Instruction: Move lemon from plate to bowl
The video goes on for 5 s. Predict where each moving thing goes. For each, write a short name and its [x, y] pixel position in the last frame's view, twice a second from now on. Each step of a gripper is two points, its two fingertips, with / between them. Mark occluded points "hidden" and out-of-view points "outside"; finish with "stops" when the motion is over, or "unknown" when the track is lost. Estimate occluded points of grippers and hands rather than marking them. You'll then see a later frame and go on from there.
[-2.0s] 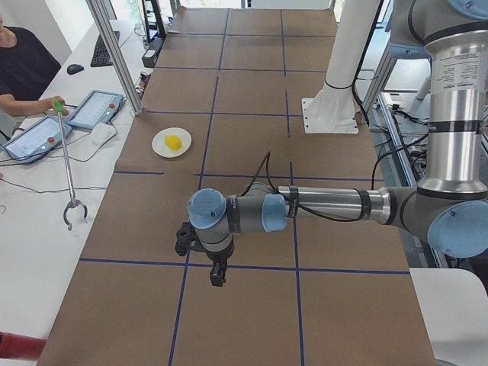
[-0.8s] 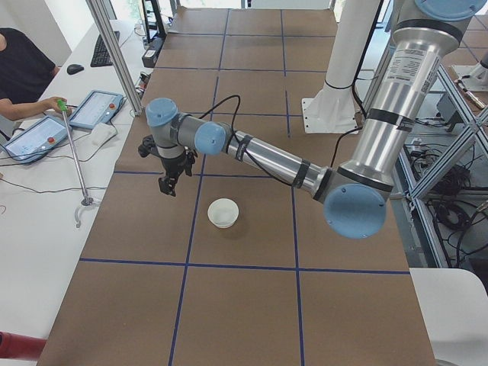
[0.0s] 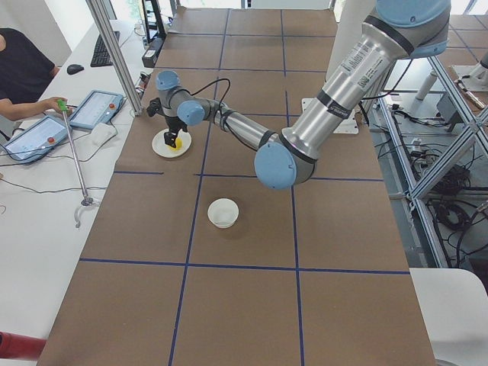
yellow lemon: [173, 142] [173, 142] [173, 142] [173, 142] [168, 142] [187, 155] [201, 173] [212, 194] [220, 208] [222, 211] [223, 213]
robot's left gripper: [175, 148]/[185, 134] [166, 145]/[176, 132] [167, 148]/[177, 135] [168, 149]/[177, 138] [162, 147]/[169, 138] [176, 158]/[182, 147] [204, 189]/[209, 176] [214, 209]/[218, 196] [216, 217]/[220, 202] [213, 214]/[221, 195] [203, 208]/[213, 189]

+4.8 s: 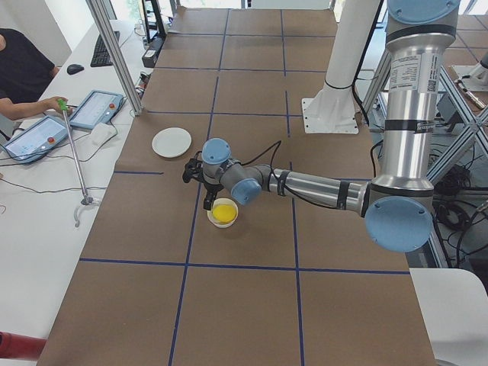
reacher tool with green handle: [77, 162] [77, 162] [77, 162] [77, 162] [77, 162] [76, 160] [75, 158] [73, 154] stops
robot's left gripper: [210, 208]/[218, 188] [194, 218]/[205, 197] [190, 250]/[202, 225] [208, 273]/[216, 244] [214, 277]/[220, 248] stops

